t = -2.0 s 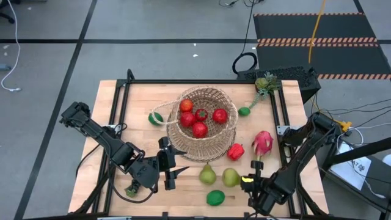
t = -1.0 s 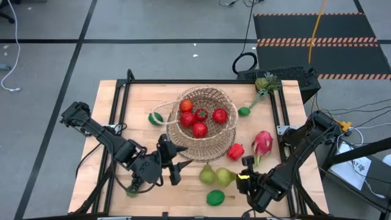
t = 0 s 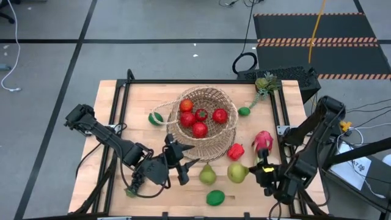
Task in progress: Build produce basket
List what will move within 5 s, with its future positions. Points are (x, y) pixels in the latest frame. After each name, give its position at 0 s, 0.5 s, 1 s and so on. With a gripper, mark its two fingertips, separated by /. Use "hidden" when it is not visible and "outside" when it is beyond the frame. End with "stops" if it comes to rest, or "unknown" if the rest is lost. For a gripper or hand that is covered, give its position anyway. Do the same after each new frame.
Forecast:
green pear: (238, 172) (238, 172) (239, 177) (240, 179) (240, 177) (238, 175) (236, 174) (232, 171) (227, 162) (222, 155) (205, 136)
robot's left gripper: (195, 146)/(200, 158) (194, 148)/(199, 160) (194, 149)/(199, 161) (194, 151)/(198, 163) (193, 153)/(197, 165) (193, 153)/(197, 165) (193, 153)/(197, 166) (193, 153)/(197, 166) (194, 153)/(197, 166) (193, 152)/(195, 165) (177, 141)/(181, 154)
robot's right gripper: (248, 169)/(248, 169) (248, 168)/(248, 167) (248, 171)/(248, 170) (248, 168)/(247, 168) (246, 164)/(246, 164) (244, 159)/(244, 159) (242, 160)/(242, 160) (239, 164)/(239, 163) (233, 165)/(233, 165) (223, 166)/(223, 166) (207, 149)/(207, 149)

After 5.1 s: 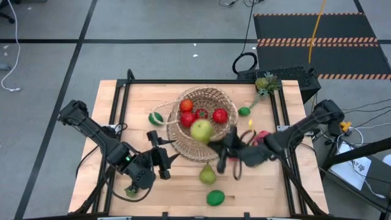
green pear: (202, 131) (200, 104) (201, 106) (202, 112) (207, 118) (209, 123) stops
small red tomato: (201, 114) (201, 114) (201, 114) hidden (200, 109) (199, 105) stops
robot's left gripper: (176, 140)/(180, 153) (176, 141)/(180, 153) (176, 140)/(180, 152) (176, 140)/(180, 152) (176, 140)/(180, 152) (176, 140)/(180, 152) (177, 141)/(181, 153) (186, 152)/(187, 165) (189, 159)/(189, 172) (192, 162)/(191, 174) (191, 165)/(190, 177)
robot's right gripper: (206, 141)/(206, 141) (207, 116)/(207, 115) (209, 118)/(209, 118) (212, 123)/(212, 123) (214, 122)/(215, 121) (206, 125)/(210, 121) (203, 130)/(205, 124) (222, 161)/(223, 153) (226, 184)/(226, 177) (217, 177)/(217, 171) (205, 188)/(205, 182)

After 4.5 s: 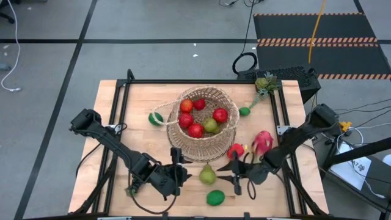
green pear: (207, 175) (208, 173) (208, 172) (209, 172) (209, 172) (209, 171) (212, 170) (213, 165) stops
robot's left gripper: (192, 162)/(191, 174) (191, 165)/(190, 177) (191, 165)/(190, 177) (192, 162)/(191, 174) (192, 161)/(192, 173) (194, 156)/(194, 168) (196, 153)/(196, 165) (199, 166)/(198, 178) (199, 166)/(199, 177) (199, 161)/(201, 171) (201, 162)/(202, 172)
robot's right gripper: (217, 177)/(217, 171) (205, 188)/(205, 182) (210, 184)/(210, 179) (217, 184)/(217, 178) (218, 186)/(217, 180) (213, 185)/(212, 179) (217, 181)/(217, 175) (227, 177)/(227, 171) (230, 181)/(230, 175) stops

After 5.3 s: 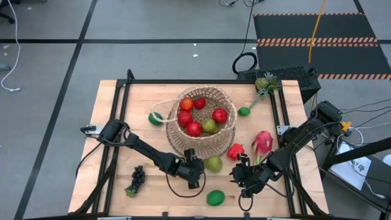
green pear: (213, 164) (215, 167) (214, 166) (211, 163) (204, 161) (196, 167) (190, 167) (188, 171) (188, 179) (188, 182) (188, 182)
robot's left gripper: (201, 164)/(202, 171) (202, 165)/(202, 168) (203, 166)/(203, 166) (199, 162)/(199, 163) (193, 156)/(193, 156) (189, 166)/(189, 167) (186, 164)/(186, 164) (185, 164)/(185, 164) (185, 165)/(185, 165) stops
robot's right gripper: (230, 181)/(230, 175) (230, 181)/(230, 175) (230, 181)/(230, 175) (233, 182)/(232, 176) (231, 179)/(231, 173) (229, 175)/(229, 169) (226, 179)/(225, 173) (225, 180)/(225, 174) (225, 180)/(225, 174) (224, 180)/(224, 173) (222, 176)/(222, 169)

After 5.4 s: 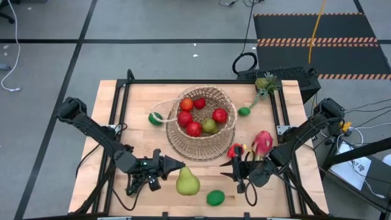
green pear: (188, 182) (192, 173) (192, 169) (191, 162) (189, 150) (197, 141) (209, 113) (209, 106) (206, 110) stops
robot's left gripper: (185, 165)/(185, 166) (189, 157)/(189, 158) (188, 157)/(188, 157) (189, 156)/(189, 157) (188, 155)/(188, 155) (192, 149)/(192, 149) (200, 114)/(200, 115) (194, 113)/(195, 114) (191, 114)/(193, 118) (188, 116)/(191, 123) (174, 133)/(175, 138)
robot's right gripper: (220, 172)/(220, 166) (213, 166)/(214, 160) (212, 167)/(213, 161) (216, 177)/(217, 171) (217, 177)/(217, 170) (217, 173)/(217, 167) (216, 170)/(217, 164) (217, 172)/(217, 165) (216, 172)/(217, 166) (216, 173)/(217, 167) (218, 176)/(218, 169)

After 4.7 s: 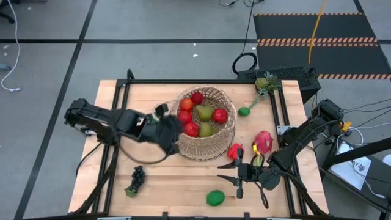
red bell pepper: (235, 152) (235, 152) (235, 152) (235, 152) (235, 152) (234, 153) (230, 157) (223, 164) (221, 165) (216, 166) (216, 166)
robot's left gripper: (182, 123)/(184, 130) (170, 139)/(172, 144) (168, 156)/(169, 160) (166, 153)/(166, 157) (164, 146)/(165, 151) stops
robot's right gripper: (217, 175)/(218, 168) (218, 176)/(218, 169) (221, 174)/(221, 167) (226, 174)/(227, 168) (230, 166)/(231, 158) (235, 154)/(239, 144) (233, 161)/(236, 153) (225, 167)/(229, 161) (229, 168)/(233, 163) (223, 173)/(224, 167) (228, 167)/(229, 159)

